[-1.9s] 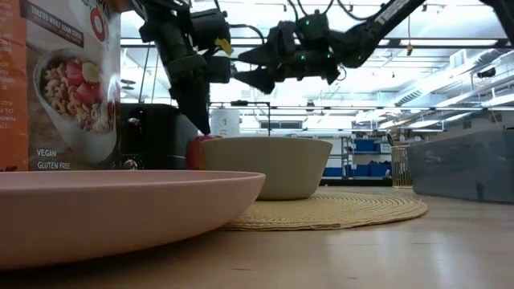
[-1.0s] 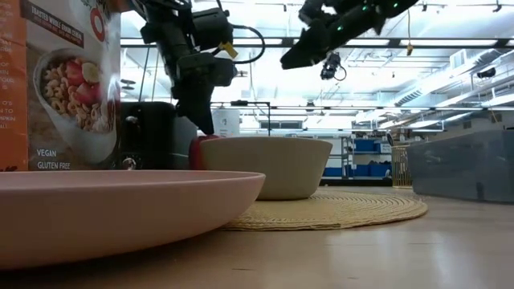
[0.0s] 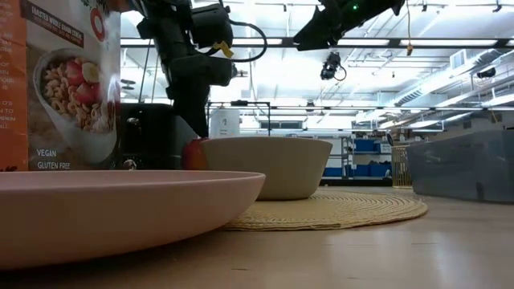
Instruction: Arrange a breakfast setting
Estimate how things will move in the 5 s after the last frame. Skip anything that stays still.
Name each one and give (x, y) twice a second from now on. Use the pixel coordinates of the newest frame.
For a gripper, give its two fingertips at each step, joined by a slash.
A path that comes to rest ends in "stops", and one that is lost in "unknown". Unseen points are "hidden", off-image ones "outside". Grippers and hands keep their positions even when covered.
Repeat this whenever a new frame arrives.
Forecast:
robot's left gripper: (205, 137)/(205, 137) (206, 138)/(206, 137) (206, 144)/(207, 142) (205, 137)/(207, 133) (217, 94)/(220, 88) (178, 93)/(189, 91) (164, 117)/(177, 116) (169, 118)/(176, 118) (183, 79)/(186, 78) outside outside
robot's right gripper: (292, 40)/(296, 48) (292, 40)/(295, 48) (292, 40)/(295, 49) (292, 39)/(295, 48) (292, 36)/(295, 47) (302, 16)/(307, 49) outside/(305, 21) outside/(308, 16) outside/(319, 1) outside outside

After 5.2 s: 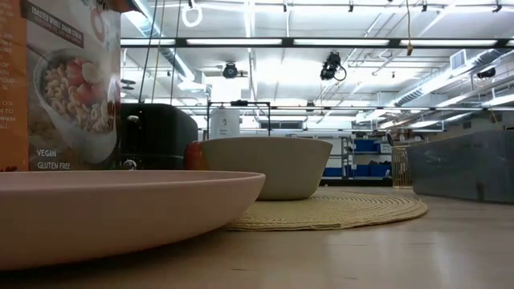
toasted bagel half: hidden hidden hidden (39, 75) (77, 113) (100, 144) (107, 161) (102, 169) (98, 177) stops
robot's left gripper: outside outside outside outside (45, 87)/(25, 98) (83, 122)/(56, 139) (78, 114)/(19, 146) (60, 80)/outside (97, 72)/(62, 54) (95, 76)/(47, 55) (96, 131)/(53, 130)
robot's right gripper: outside outside/(323, 4) outside outside outside outside outside outside outside outside outside

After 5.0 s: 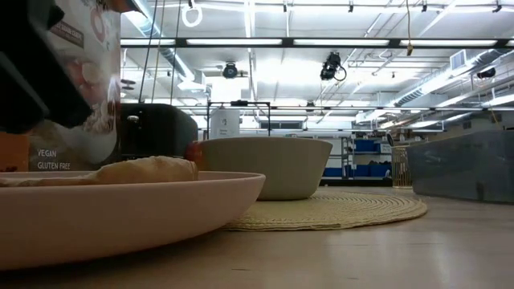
spoon with lavender handle: (398, 157) (398, 157) (398, 157) (398, 157) (398, 157) (398, 157) (399, 156) (379, 85) hidden hidden hidden
robot's left gripper: (96, 131)/(53, 130) (75, 28)/outside outside (40, 97)/(15, 60) (39, 92)/(20, 62) (18, 91)/(2, 66) (37, 63)/(25, 29) outside outside outside outside
robot's right gripper: outside outside/(338, 38) (373, 84)/(396, 89) (381, 122)/(402, 122) (378, 136)/(397, 137) (381, 140)/(391, 140) (387, 135)/(389, 135) (376, 66)/(377, 67) outside outside outside

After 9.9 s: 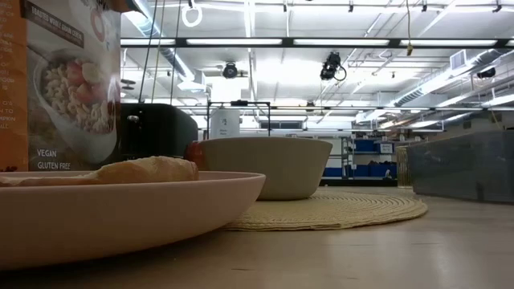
toasted bagel half: (98, 177) (98, 177) (98, 177) (98, 177) (98, 177) (102, 177) (104, 177) (111, 177) stops
spoon with lavender handle: hidden (318, 10) (329, 54) (349, 121) (368, 176) (367, 179) (365, 190) (370, 193) stops
pink plate: (112, 213) (112, 213) (112, 213) (112, 213) (112, 213) (116, 213) (117, 213) (123, 214) stops
robot's right gripper: outside outside (302, 45)/(305, 50) (337, 130)/(343, 133) (354, 190)/(362, 191) (354, 198)/(364, 199) (354, 197)/(366, 198) (355, 189)/(373, 191) (353, 35)/(370, 44) outside outside

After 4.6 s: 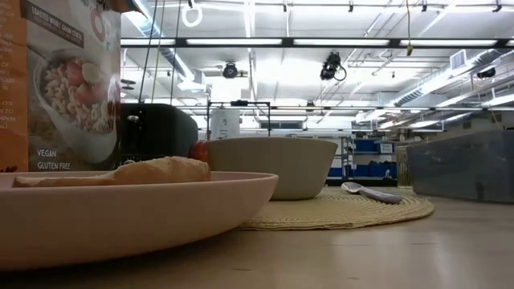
amber drinking glass: hidden hidden hidden hidden (369, 66) (317, 110) (295, 123) (300, 137) (299, 137) (305, 143) (301, 144)
robot's right gripper: outside outside outside outside outside (338, 83)/(337, 84) (320, 104)/(318, 104) (323, 116)/(322, 116) (323, 117)/(321, 117) (330, 126)/(324, 126) (325, 112)/(312, 111)

